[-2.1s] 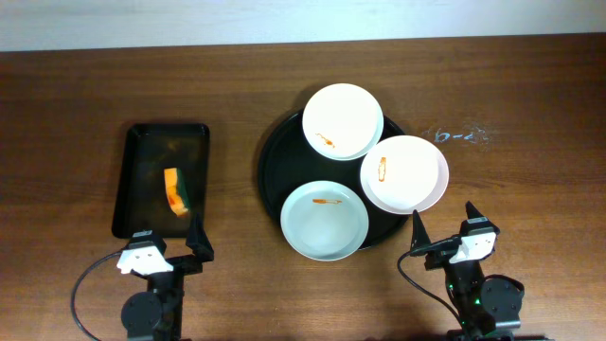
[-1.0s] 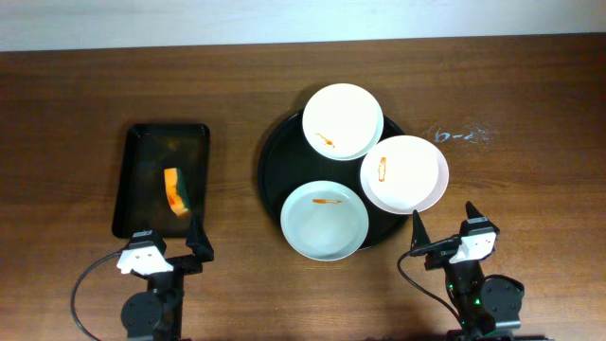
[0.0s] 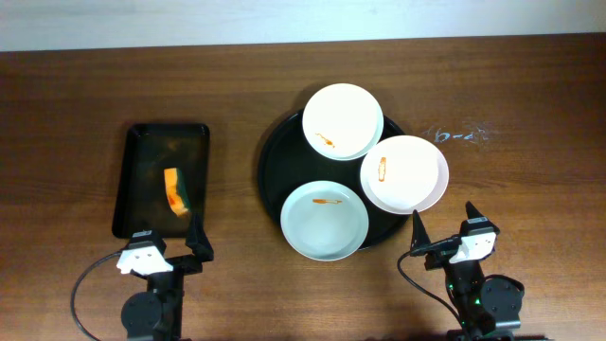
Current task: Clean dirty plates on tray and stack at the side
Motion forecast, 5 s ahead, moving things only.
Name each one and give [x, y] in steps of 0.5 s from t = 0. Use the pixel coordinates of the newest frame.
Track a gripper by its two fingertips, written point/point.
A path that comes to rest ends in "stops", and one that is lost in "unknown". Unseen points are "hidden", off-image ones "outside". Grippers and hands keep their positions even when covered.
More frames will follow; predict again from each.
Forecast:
pale blue plate: [325, 221] [325, 221] [325, 221] [325, 221] [325, 221] [325, 221] [325, 221] [317, 223] [306, 228] [308, 217] [313, 204]
robot's left gripper: [147, 222]/[194, 213] [147, 222]/[194, 213] [125, 210]/[182, 206] [129, 173]/[188, 168] [150, 185]/[193, 178] [153, 184]/[191, 178] [153, 183]/[191, 177] [154, 183]/[191, 177] [154, 183]/[191, 177] [154, 183]/[191, 177] [182, 196]/[194, 194]
robot's right gripper: [417, 212]/[466, 204] [417, 212]/[466, 204] [416, 212]/[465, 203] [414, 198]/[462, 190] [375, 207]/[400, 213] [354, 221]/[379, 228] [351, 240]/[369, 251] [328, 247]/[349, 264] [339, 258]/[340, 259] [346, 222]/[346, 222] [357, 201]/[357, 201]

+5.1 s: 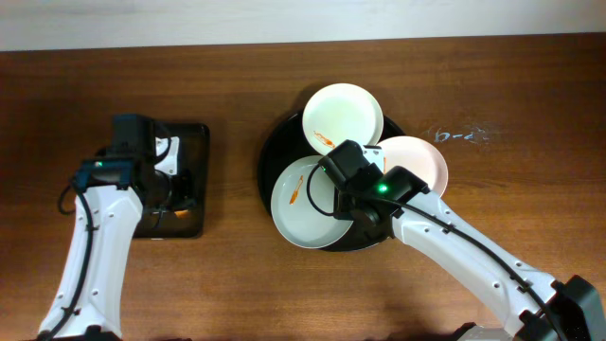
orange and green sponge: [177, 191] [177, 191] hidden [168, 202] [169, 200] [170, 198] [175, 191] [179, 186] [183, 188] [190, 180] [190, 183]
robot's left gripper: [186, 197]/[194, 196] [187, 203]/[190, 202] [175, 211]/[175, 211] [151, 198]/[153, 198] [145, 191]/[169, 178] [149, 200]/[174, 184] [156, 200]/[174, 187] [176, 182]/[179, 180] [179, 182]/[179, 182] [193, 174]/[193, 174] [190, 171]/[190, 171]
robot's right gripper: [357, 201]/[357, 201] [356, 200]/[356, 200] [356, 201]/[357, 201] [357, 202]/[357, 202] [355, 200]/[356, 200] [354, 198]/[355, 198] [354, 198]/[355, 198] [353, 194]/[353, 194] [358, 197]/[358, 197] [357, 194]/[357, 194] [358, 183]/[359, 183]

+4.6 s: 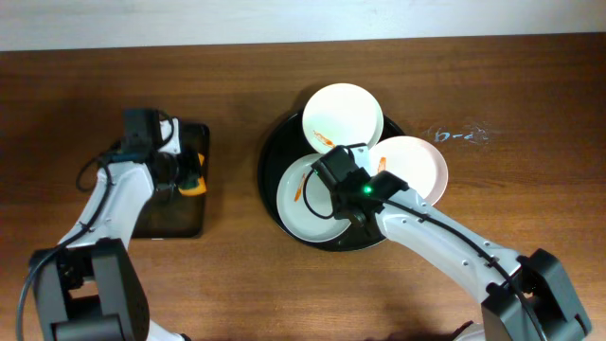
orange and green sponge: [192, 175] [189, 185] [186, 183] [186, 188] [178, 179] [173, 173] [171, 163] [254, 153] [312, 173] [337, 190] [341, 197]
pale blue plate: [316, 197] [325, 199] [330, 202] [337, 198] [340, 192] [340, 191] [341, 191] [339, 193] [349, 193] stops
robot's left gripper: [193, 167]/[193, 167] [191, 179]/[191, 179] [191, 181]/[191, 181] [189, 185]/[189, 185] [183, 177]/[183, 177] [176, 164]/[176, 164] [162, 151]/[162, 151] [260, 147]/[260, 147] [324, 169]/[324, 169] [344, 183]/[344, 183] [346, 191]/[346, 191]
robot's right gripper: [358, 194]/[358, 194] [360, 183]/[360, 183] [371, 179]/[371, 179] [373, 182]/[373, 182] [378, 177]/[379, 176] [378, 174]/[378, 174] [378, 174]/[379, 174] [378, 177]/[378, 177] [389, 181]/[389, 181] stops

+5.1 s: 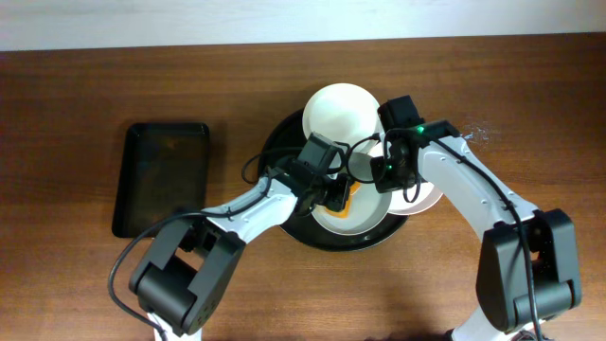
orange and green sponge: [341, 198] [336, 190] [334, 187] [334, 186] [333, 186] [332, 185] [327, 183] hidden hidden hidden [246, 140]
pale blue plate: [350, 193] [349, 184] [348, 180] [348, 180] [347, 179] [346, 179] [346, 179] [345, 182] [344, 187] [354, 196] [384, 214]
cream white plate: [343, 121] [341, 110] [340, 106] [340, 106] [340, 105] [340, 104] [340, 104] [340, 107] [341, 112] stops
robot's left gripper: [346, 191]/[346, 191] [339, 179]/[339, 179] [337, 178]/[337, 178] [337, 178]/[337, 178] [335, 178]/[335, 178] [334, 177]/[334, 177] [319, 170]/[319, 170] [315, 154]/[315, 154] [311, 151]/[311, 151] [248, 117]/[248, 117] [234, 134]/[234, 134]
robot's right gripper: [389, 182]/[389, 182] [389, 182]/[389, 182] [378, 180]/[397, 177] [377, 181]/[391, 179] [384, 180]/[384, 180] [384, 180]/[384, 180] [383, 180]/[384, 180] [382, 182]/[382, 182] [382, 183]/[383, 183] [396, 183]/[396, 183] [426, 195]/[427, 195]

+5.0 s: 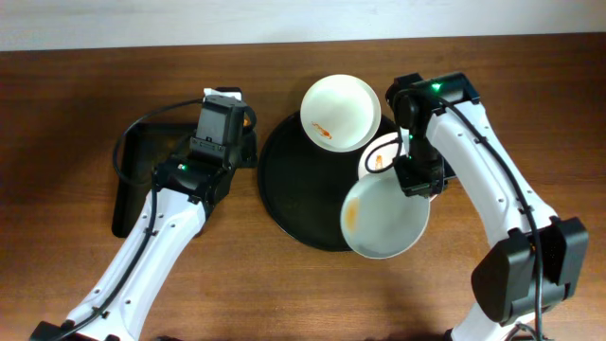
orange and green sponge: [246, 140] [246, 142] [245, 145] [246, 147] [258, 155] [293, 170] [306, 182] [299, 194] [292, 199] [285, 203] [278, 207]
pale blue plate: [384, 214] [392, 195] [358, 150] [351, 145] [410, 123] [512, 109] [496, 129] [488, 134] stops
robot's left gripper: [234, 134]/[234, 134] [235, 140]/[235, 140] [233, 140]/[233, 140] [237, 142]/[237, 142] [251, 145]/[251, 145] [294, 160]/[294, 160] [313, 176]/[313, 176] [300, 189]/[300, 189] [291, 195]/[291, 195] [286, 198]/[286, 198] [277, 203]/[277, 203]
robot's right gripper: [426, 195]/[427, 195] [425, 169]/[425, 169] [373, 133]/[373, 133] [372, 131]/[372, 131] [465, 115]/[465, 115] [553, 131]/[553, 131] [528, 132]/[544, 144] [538, 112]/[564, 132] [523, 130]/[549, 150] [492, 129]/[520, 146] [489, 138]/[518, 154]

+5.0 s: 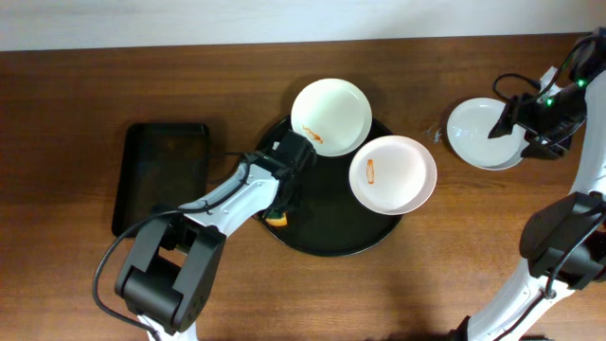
orange and green sponge: [278, 207] [277, 208] [272, 209] [270, 209] [270, 209] [270, 209] [283, 202] [306, 188] [333, 179] stops
pale pink plate: [393, 175] [392, 175] [388, 179] [386, 180] [379, 183] [376, 189] [369, 192] [356, 192] [345, 192] stops
robot's left gripper: [277, 203]/[277, 203] [277, 203]/[277, 203] [272, 204]/[272, 204] [270, 204]/[270, 204] [270, 204]/[270, 204] [270, 204]/[270, 204] [278, 188]/[278, 188] [311, 181]/[311, 181] [337, 172]/[337, 172] [342, 177]/[342, 177] [337, 179]/[337, 179]
robot's right gripper: [489, 138]/[518, 154] [432, 165]/[467, 170] [421, 184]/[447, 187] [417, 189]/[431, 190] [413, 193]/[417, 193] [414, 196]/[414, 196] [411, 185]/[411, 185] [390, 190]/[390, 190] [384, 195]/[385, 195] stops

